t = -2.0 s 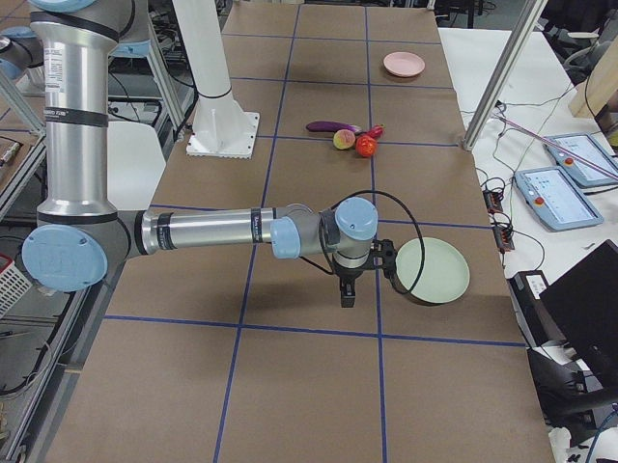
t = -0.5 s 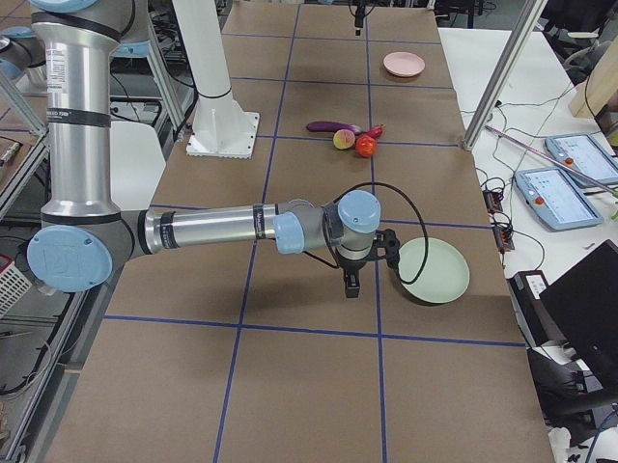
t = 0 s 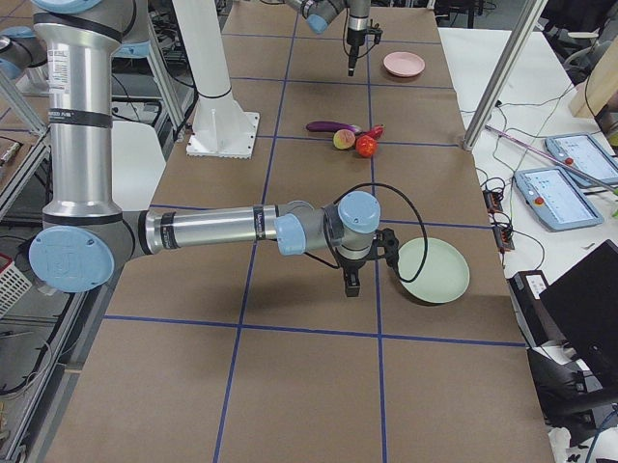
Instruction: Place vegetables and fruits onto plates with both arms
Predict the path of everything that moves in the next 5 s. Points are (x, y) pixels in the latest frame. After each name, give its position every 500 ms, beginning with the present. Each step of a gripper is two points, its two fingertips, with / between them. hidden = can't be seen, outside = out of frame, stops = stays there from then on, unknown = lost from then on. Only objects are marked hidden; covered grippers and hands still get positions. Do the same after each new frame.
purple eggplant: (333, 127) (333, 127) (333, 127) (333, 127) (333, 127) (333, 127) (347, 106) (365, 79) (384, 51) (400, 55) (404, 57)
robot's left gripper: (355, 68)/(352, 76) (348, 103)/(344, 114) (343, 116)/(339, 128) (344, 119)/(340, 132) (344, 121)/(340, 133) (342, 125)/(340, 133) (354, 109)/(353, 114) (368, 69)/(370, 74) (389, 49)/(393, 53) (406, 51)/(410, 55) (407, 46)/(416, 55)
robot's right gripper: (345, 260)/(349, 290) (345, 256)/(349, 286) (344, 255)/(349, 285) (344, 255)/(349, 285) (344, 256)/(348, 285) (343, 257)/(348, 286) (343, 253)/(348, 283) (340, 244)/(346, 273) (337, 237)/(343, 265) (336, 235)/(343, 262) (344, 217)/(349, 243)

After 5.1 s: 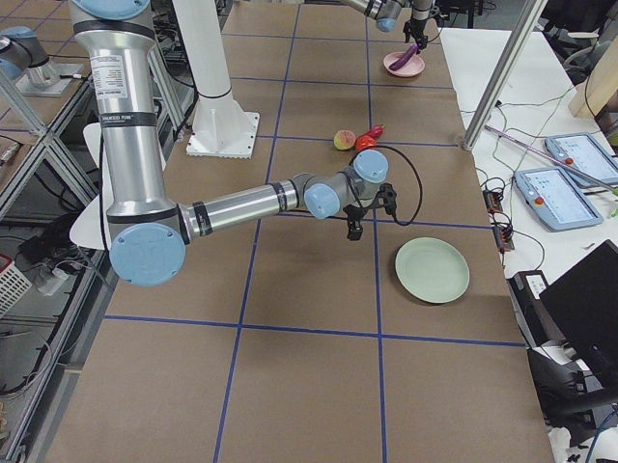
red pomegranate: (365, 146) (365, 146) (365, 146) (365, 146) (365, 146) (367, 146) (370, 144) (374, 142) (395, 153) (428, 190) (443, 219)
robot's left gripper: (408, 44)/(418, 54) (412, 45)/(422, 54) (403, 63)/(414, 72) (398, 72)/(410, 80) (397, 73)/(410, 80) (395, 77)/(407, 85) (393, 80)/(405, 88) (392, 81)/(405, 89) (381, 99)/(395, 108) (361, 123)/(375, 132) (365, 126)/(380, 135)
robot's right gripper: (346, 211)/(350, 236) (349, 169)/(348, 190) (351, 143)/(343, 161) (362, 140)/(350, 156) (369, 138)/(354, 153) (374, 140)/(358, 155) (374, 139)/(359, 152) (378, 136)/(365, 147) (398, 139)/(385, 151) (433, 174)/(421, 186) (460, 225)/(451, 239)

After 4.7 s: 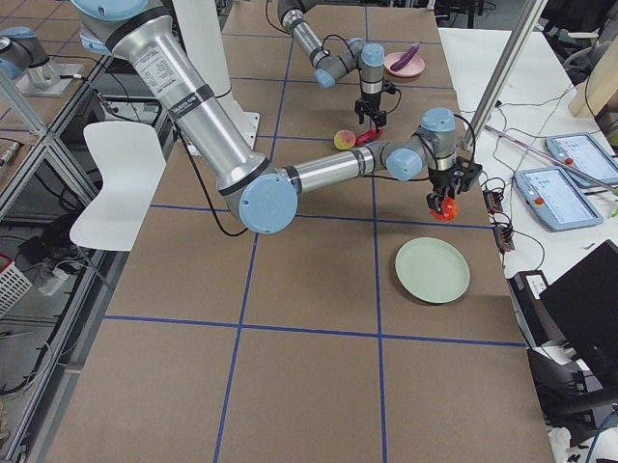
red chili pepper: (370, 135) (377, 128) (384, 121) (392, 111) (411, 78) (421, 56) (420, 60) stops
red pomegranate: (444, 208) (442, 229) (439, 250) (438, 269) (457, 268) (449, 255) stops
robot's left gripper: (363, 125)/(377, 133) (367, 129)/(380, 137) (374, 133)/(380, 136) (396, 111)/(402, 114) (418, 69)/(424, 72) (423, 52)/(429, 55) (422, 51)/(428, 54) (422, 42)/(437, 48) (419, 39)/(435, 45) (413, 41)/(429, 46) (409, 43)/(425, 48)
robot's right gripper: (449, 198)/(439, 212) (459, 249)/(452, 263) (450, 262)/(443, 278) (444, 252)/(437, 270) (435, 211)/(429, 233) (401, 157)/(392, 178) (358, 121)/(347, 140) (341, 117)/(329, 134) (351, 118)/(336, 133) (357, 123)/(340, 136) (357, 129)/(341, 142)

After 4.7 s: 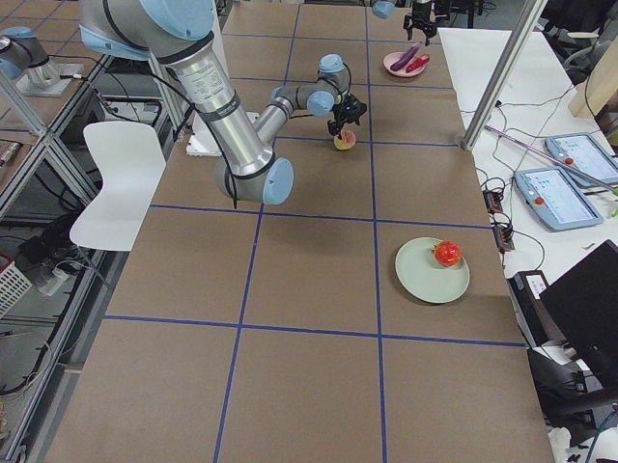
yellow-pink peach: (344, 140) (343, 140) (343, 140) (345, 139) (350, 136) (356, 133) (385, 172) (416, 216) (436, 249) (433, 261) (432, 268)
robot's left gripper: (411, 41)/(427, 46) (408, 46)/(424, 51) (408, 47)/(425, 52) (408, 48)/(425, 52) (407, 49)/(424, 53) (407, 48)/(424, 53) (407, 47)/(425, 52) (408, 47)/(425, 52) (407, 48)/(424, 53) (406, 49)/(424, 53) (401, 42)/(415, 48)
robot's right gripper: (357, 126)/(341, 139) (357, 131)/(340, 143) (356, 132)/(340, 144) (351, 133)/(337, 144) (349, 135)/(336, 145) (359, 125)/(346, 135) (412, 169)/(400, 180) (444, 227)/(435, 240) (441, 235)/(432, 249) (433, 245)/(424, 260) (429, 245)/(420, 265)

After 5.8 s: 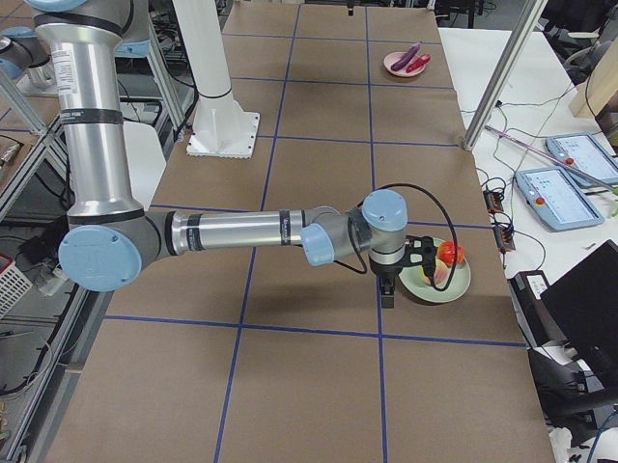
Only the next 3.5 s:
robot's left gripper: (353, 8)/(352, 17) outside/(330, 3) outside/(329, 5) outside/(333, 7) outside/(337, 8) stops
robot's right gripper: (386, 272)/(387, 303) (340, 277)/(342, 309) (343, 266)/(345, 298) (350, 251)/(354, 282) (347, 252)/(351, 283) (345, 255)/(349, 286) stops

